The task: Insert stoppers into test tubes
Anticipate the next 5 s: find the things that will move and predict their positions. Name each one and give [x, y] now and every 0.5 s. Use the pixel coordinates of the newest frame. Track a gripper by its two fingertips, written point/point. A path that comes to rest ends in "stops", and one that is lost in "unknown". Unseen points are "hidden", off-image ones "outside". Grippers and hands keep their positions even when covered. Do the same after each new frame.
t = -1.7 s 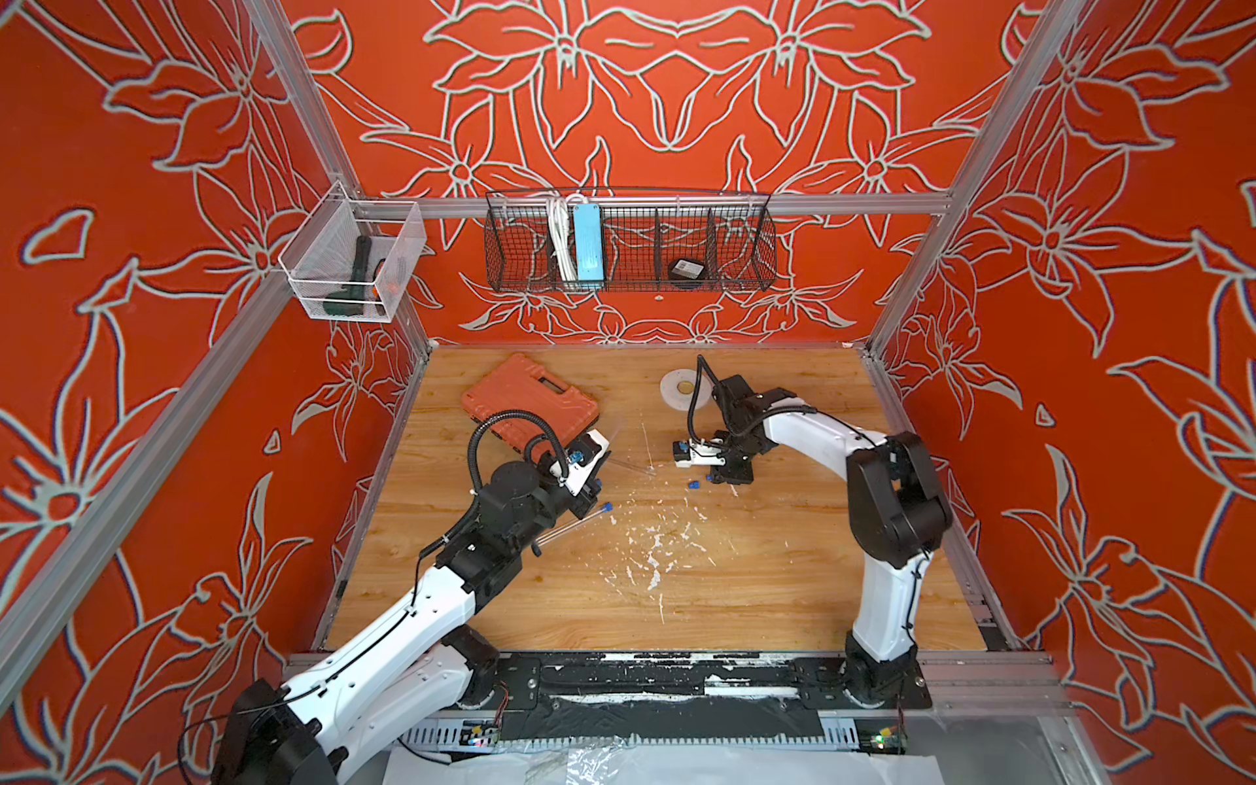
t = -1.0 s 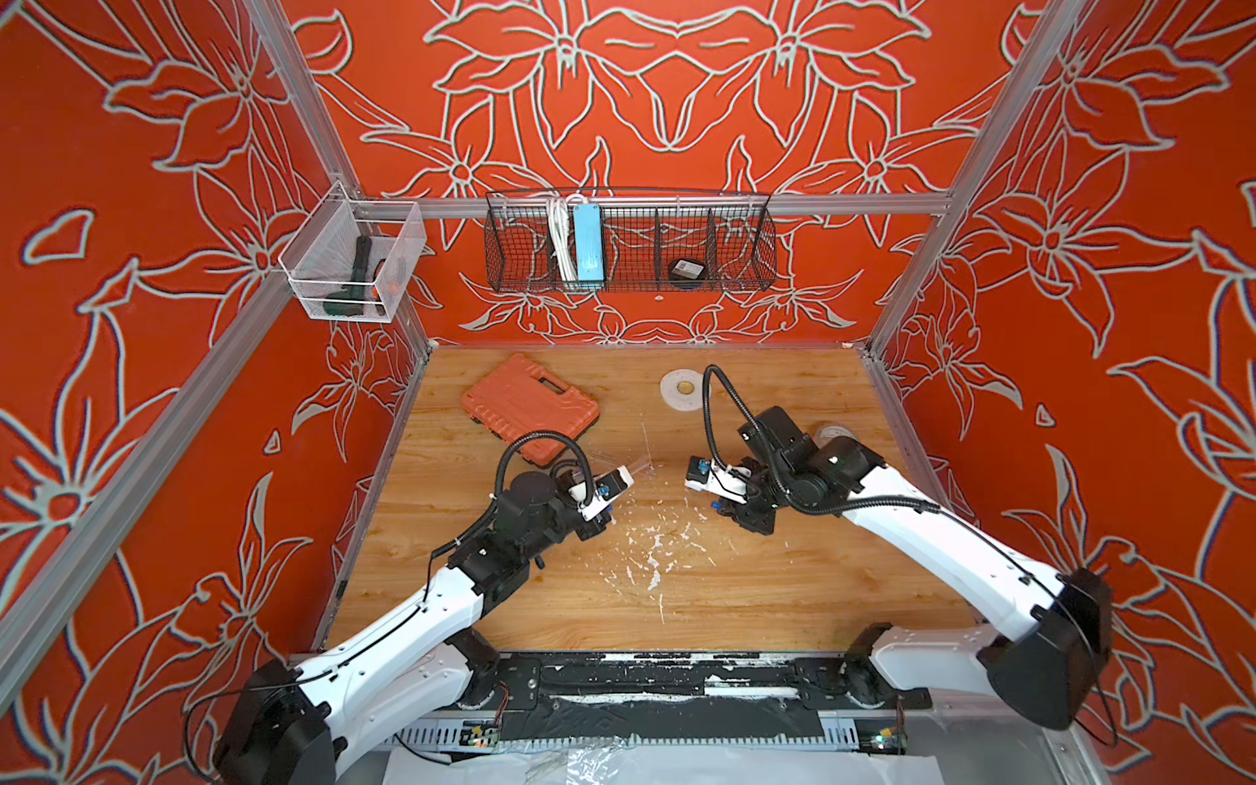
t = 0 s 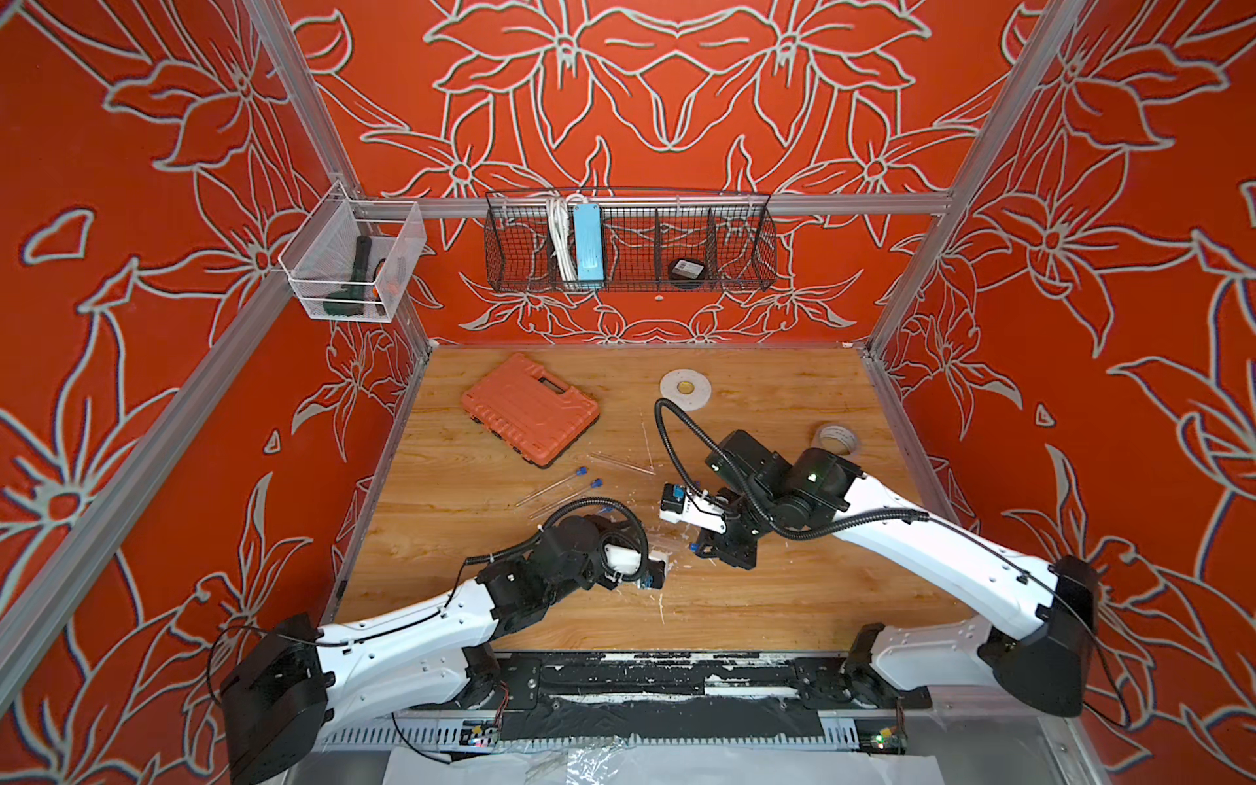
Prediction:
clear test tube: [644, 544] [644, 544] [643, 544] [636, 544] [630, 543] [629, 542] [628, 540] [633, 539] [640, 538] [614, 538] [610, 538]
blue stopper: [693, 548] [687, 545] [681, 546] [671, 555] [661, 553] [659, 551] [658, 550] [665, 543] [675, 534] [650, 526] [644, 522]
left gripper: [630, 538]/[628, 546] [630, 538]/[628, 546] [629, 536]/[627, 544] [624, 528]/[620, 539] [614, 526]/[612, 538] [613, 525]/[611, 537] [612, 524]/[610, 536] [616, 530]/[616, 541] [620, 538]/[624, 548] [605, 538]/[610, 548] [599, 538]/[605, 548]
right gripper: [695, 544]/[693, 553] [689, 541]/[687, 551] [683, 542]/[681, 552] [671, 551]/[673, 561] [661, 549]/[663, 559] [659, 549]/[661, 559] [658, 548]/[660, 559] [686, 519]/[699, 538] [722, 483]/[748, 512] [732, 481]/[757, 516] [734, 485]/[760, 520]

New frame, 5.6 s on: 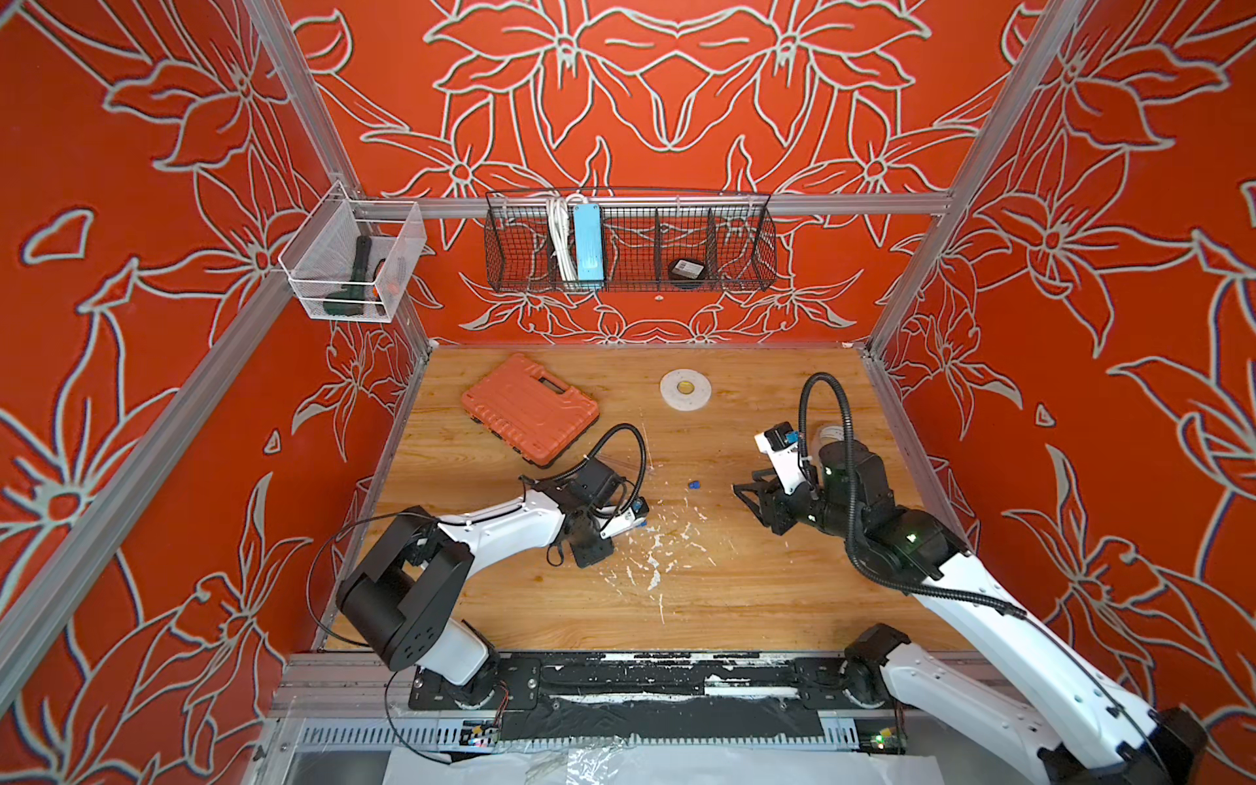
clear test tube: [624, 465] [624, 465] [624, 465] [624, 465] [624, 465] [624, 465] [624, 465] [631, 453] [658, 525] [660, 561] [658, 563]
left gripper: [595, 536]/[605, 551] [596, 524]/[606, 541] [599, 469]/[612, 480] [560, 440]/[577, 444] [541, 425]/[560, 427] [539, 423]/[558, 425] stops
right gripper: [734, 485]/[760, 520] [731, 484]/[757, 518] [705, 476]/[732, 502] [665, 466]/[670, 483] [641, 460]/[638, 474] [636, 460]/[633, 473] [634, 462]/[632, 472] [646, 454]/[644, 463] [683, 523]/[683, 533] [682, 555]/[683, 565] [681, 550]/[684, 563]

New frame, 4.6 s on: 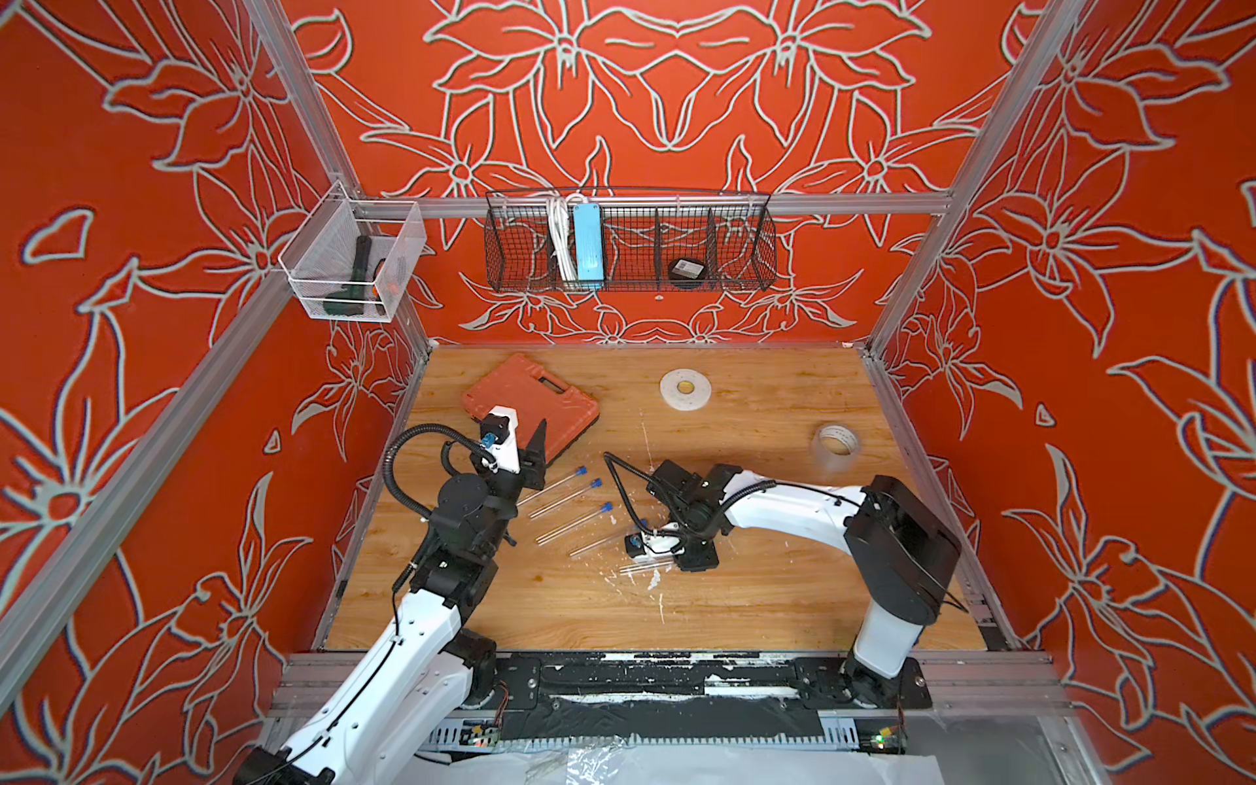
left gripper: [528, 418]/[546, 420] [534, 421]/[551, 424] [575, 463]/[590, 472] [624, 525]/[633, 542] [644, 553]/[648, 575] [648, 559]/[650, 573] [648, 561]/[650, 569] [646, 553]/[648, 561] stops
right gripper: [677, 557]/[679, 567] [683, 548]/[686, 562] [724, 511]/[738, 536] [756, 493]/[777, 526] [761, 497]/[783, 532] [761, 497]/[783, 532] [761, 497]/[783, 532] [737, 511]/[763, 540] [703, 534]/[730, 551] [699, 534]/[716, 548] [699, 532]/[704, 542]

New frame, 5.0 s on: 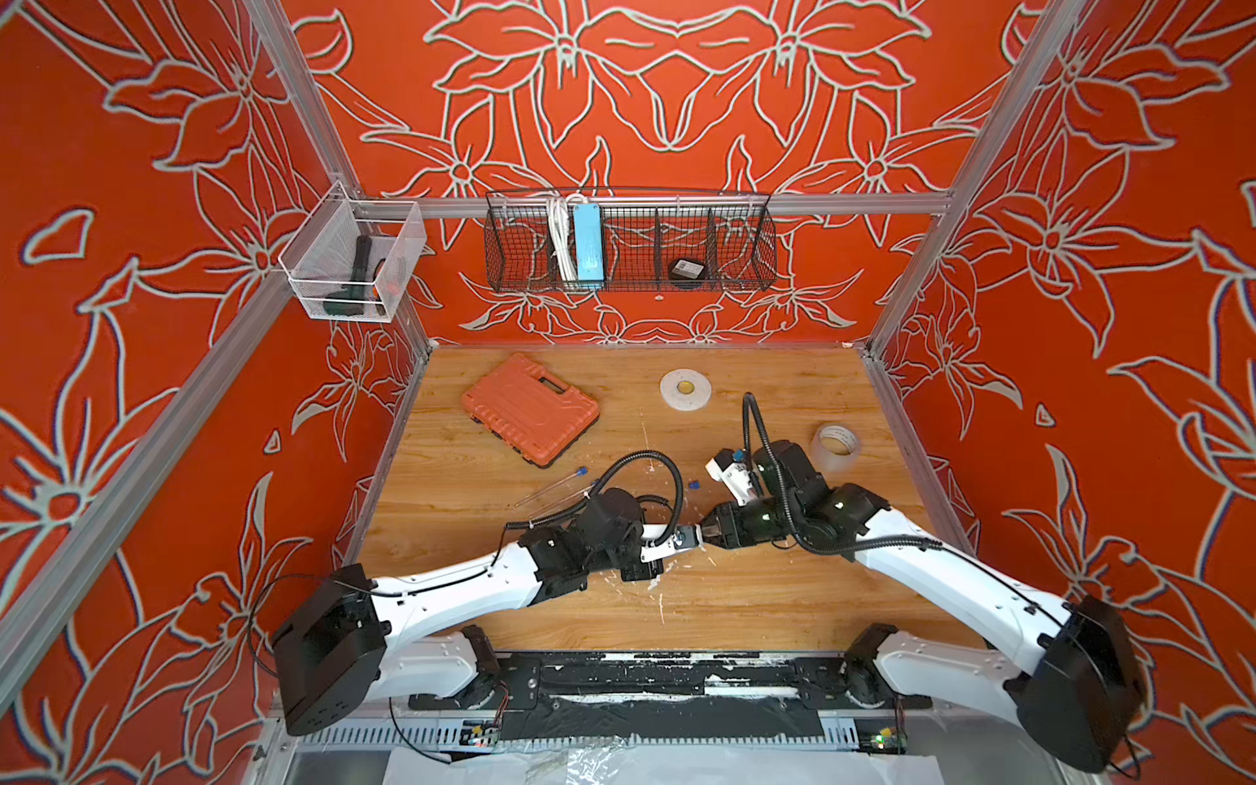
clear test tube: [661, 548] [661, 548] [661, 546] [660, 541] [645, 517] [615, 473] [600, 453] stops
left gripper: [646, 548]/[648, 555] [646, 548]/[648, 555] [642, 546]/[644, 557] [639, 544]/[641, 554] [627, 520]/[631, 527] [606, 470]/[613, 475] [596, 446]/[604, 450] stops
right gripper: [699, 532]/[704, 542] [699, 532]/[703, 540] [697, 530]/[701, 538] [694, 525]/[698, 533] [697, 495]/[708, 508] [717, 443]/[740, 463] [720, 438]/[738, 455] [710, 474]/[706, 488] [699, 477]/[698, 491] stops

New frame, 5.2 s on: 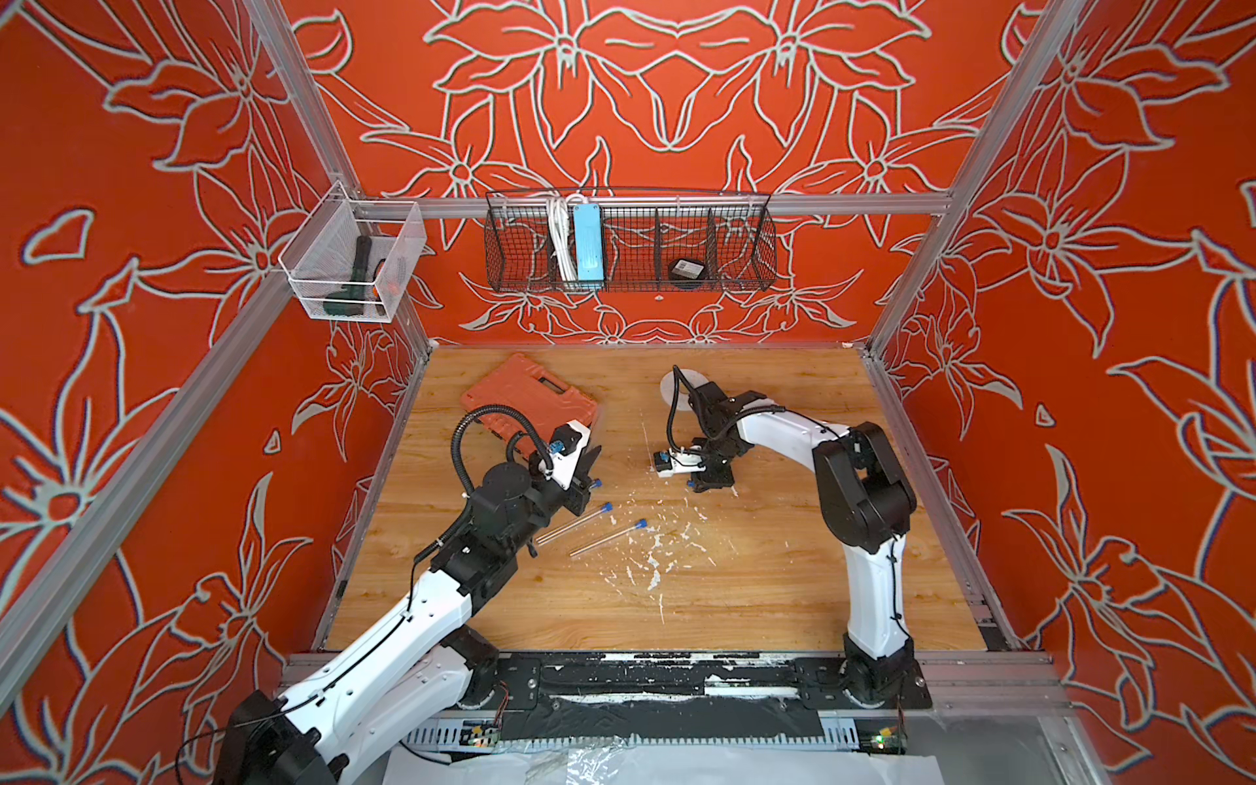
clear test tube: [599, 451] [599, 451] [599, 451] [610, 464] [622, 477] [638, 514] [636, 534] stops
blue stopper: [693, 485] [693, 485] [691, 483] [697, 487] [703, 491] [695, 524] [685, 538] [676, 540] [667, 542] stops
left gripper: [595, 445]/[603, 449] [595, 445]/[603, 449] [595, 445]/[603, 449] [601, 464]/[608, 470] [608, 483]/[614, 491] [620, 512]/[620, 520] [620, 524]/[618, 534] stops
right gripper: [693, 481]/[693, 491] [693, 481]/[693, 489] [691, 479]/[691, 487] [697, 483]/[697, 492] [703, 487]/[703, 497] [695, 520]/[697, 530] [687, 534]/[689, 546] [678, 536]/[680, 547] [669, 538]/[671, 549] stops

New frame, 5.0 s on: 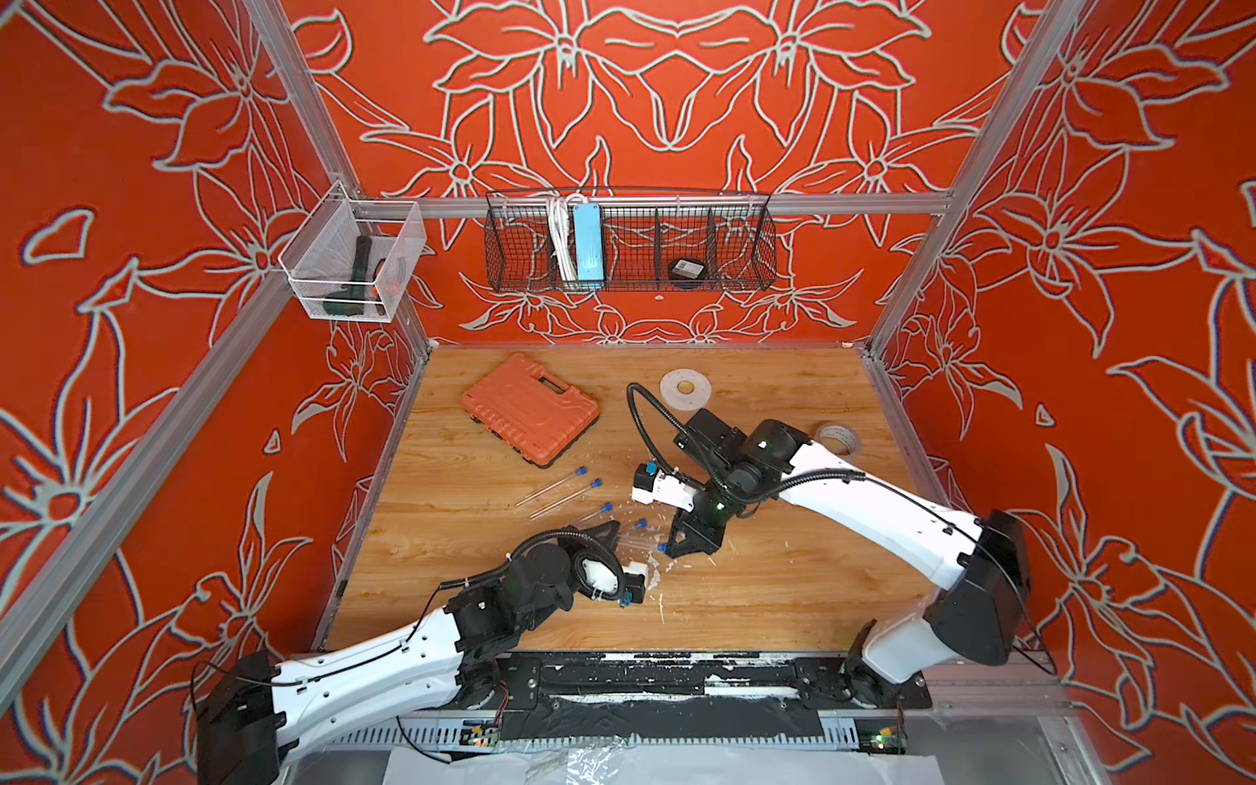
clear test tube: [630, 540] [630, 546] [630, 554] [630, 559] [628, 560] [624, 561] [622, 559] [620, 557] [621, 555] [638, 542] [654, 530]
blue stopper: [663, 548] [663, 558] [663, 565] [663, 568] [661, 570] [657, 570] [654, 567] [651, 565] [653, 562] [672, 549] [690, 535]
left gripper: [620, 524]/[616, 534] [623, 532]/[619, 542] [622, 542]/[618, 552] [620, 549]/[616, 559] [620, 549]/[616, 559] [620, 545]/[614, 555] [618, 543]/[612, 553] [616, 542]/[610, 551] [616, 540]/[611, 549] [625, 530]/[622, 540] [634, 520]/[633, 530]
right gripper: [665, 544]/[667, 553] [665, 554]/[668, 564] [665, 561]/[666, 571] [665, 564]/[665, 573] [663, 566]/[664, 574] [657, 565]/[659, 575] [655, 563]/[657, 572] [652, 561]/[656, 572] [657, 554]/[664, 570] [694, 520]/[704, 543] [730, 486]/[745, 516]

